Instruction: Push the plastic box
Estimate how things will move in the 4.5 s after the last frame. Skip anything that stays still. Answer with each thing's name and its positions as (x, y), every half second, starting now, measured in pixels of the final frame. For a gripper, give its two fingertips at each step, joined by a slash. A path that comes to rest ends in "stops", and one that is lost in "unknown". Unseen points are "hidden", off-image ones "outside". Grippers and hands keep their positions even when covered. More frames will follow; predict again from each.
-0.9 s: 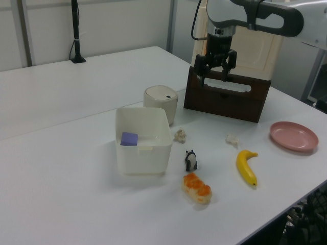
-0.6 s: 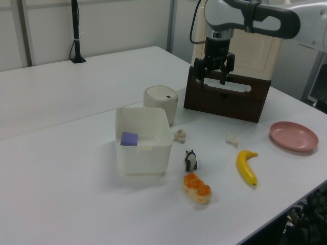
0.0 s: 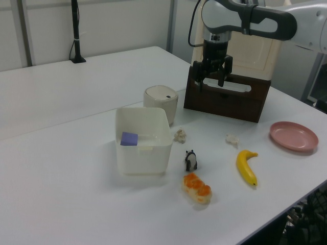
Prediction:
white plastic box: (143, 140) (143, 140) (143, 140) (143, 140) (143, 140) (143, 140) (142, 140) (129, 141) (120, 142) (120, 142)
purple block: (129, 140) (129, 140) (129, 140) (129, 140) (129, 140) (129, 140) (129, 140) (116, 141) (107, 142) (107, 142)
gripper: (220, 87)/(200, 92) (219, 86)/(200, 92) (220, 85)/(203, 91) (213, 86)/(213, 96) (196, 99)/(198, 111) (182, 111)/(186, 124) (170, 122)/(174, 135) (158, 128)/(161, 143) (150, 125)/(152, 141) (183, 99)/(178, 113)

